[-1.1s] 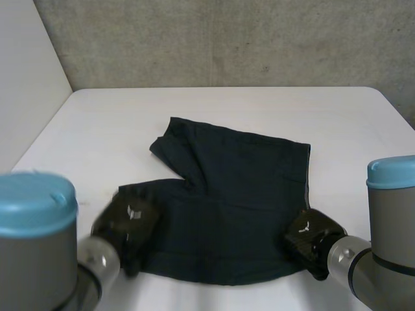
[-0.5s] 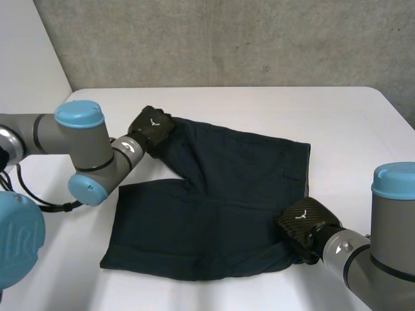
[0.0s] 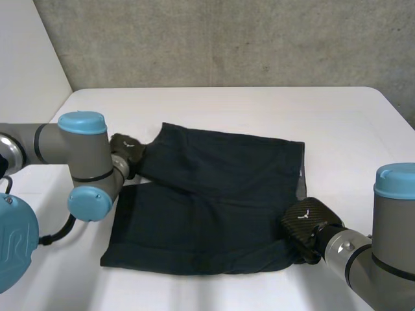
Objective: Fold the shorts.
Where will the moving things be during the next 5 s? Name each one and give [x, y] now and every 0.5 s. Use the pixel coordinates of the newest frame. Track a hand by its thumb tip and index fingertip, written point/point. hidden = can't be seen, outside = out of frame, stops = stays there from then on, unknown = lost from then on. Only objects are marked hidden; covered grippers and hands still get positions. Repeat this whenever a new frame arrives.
dark shorts: [210, 203] [207, 204] [202, 206] [202, 204] [203, 201] [212, 221] [226, 212] [235, 192] [239, 192] [247, 196] [260, 200]
left black-gloved robot hand: [137, 170]/[146, 154] [143, 171]/[155, 146] [134, 173]/[140, 153] [129, 210]/[137, 187] [126, 255]/[137, 227] [115, 280]/[132, 249] [148, 202]/[159, 178] [168, 152]/[181, 124] [158, 183]/[171, 146] [144, 195]/[155, 149] [130, 193]/[143, 136]
right black-gloved robot hand: [298, 250]/[282, 225] [297, 253]/[280, 228] [296, 253]/[280, 229] [296, 244]/[281, 219] [296, 233]/[281, 205] [316, 280]/[297, 249] [320, 219]/[308, 194] [319, 176]/[304, 144] [325, 208]/[312, 175] [276, 228]/[261, 201] [189, 229]/[163, 210]

